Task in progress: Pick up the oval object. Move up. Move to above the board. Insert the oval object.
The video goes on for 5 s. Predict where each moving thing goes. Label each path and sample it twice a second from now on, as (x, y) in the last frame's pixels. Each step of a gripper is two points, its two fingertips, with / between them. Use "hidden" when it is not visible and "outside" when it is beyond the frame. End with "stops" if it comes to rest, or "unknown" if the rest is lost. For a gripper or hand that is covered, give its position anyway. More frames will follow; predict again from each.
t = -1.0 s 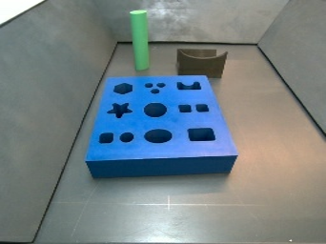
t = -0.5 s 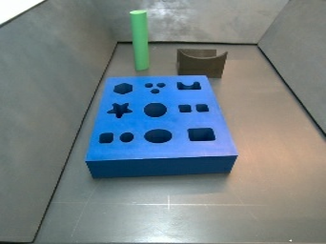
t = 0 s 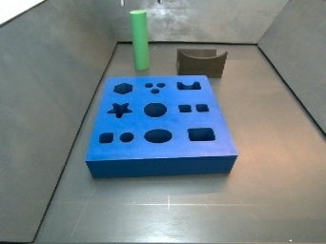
green oval peg: (140, 40) (140, 40) (143, 40) (143, 40) (142, 39) (142, 25) (145, 11) (147, 0) (148, 0) (153, 0) (159, 0)
gripper: (159, 5)/(127, 7) (158, 23)/(128, 26) (151, 23)/(137, 24) (151, 23)/(137, 24) (150, 22)/(136, 23) (149, 2)/(135, 4) outside outside outside outside outside

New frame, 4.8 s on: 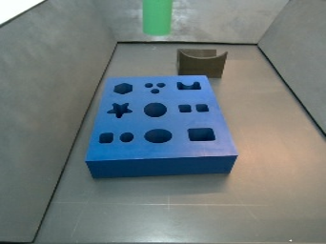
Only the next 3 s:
green oval peg: (158, 0) (161, 0) (162, 24) (162, 48) (162, 72) (162, 96) (163, 109)
gripper: outside outside outside (185, 14)/(152, 13) (182, 46)/(151, 45) (181, 75)/(152, 73) (179, 99)/(153, 97)

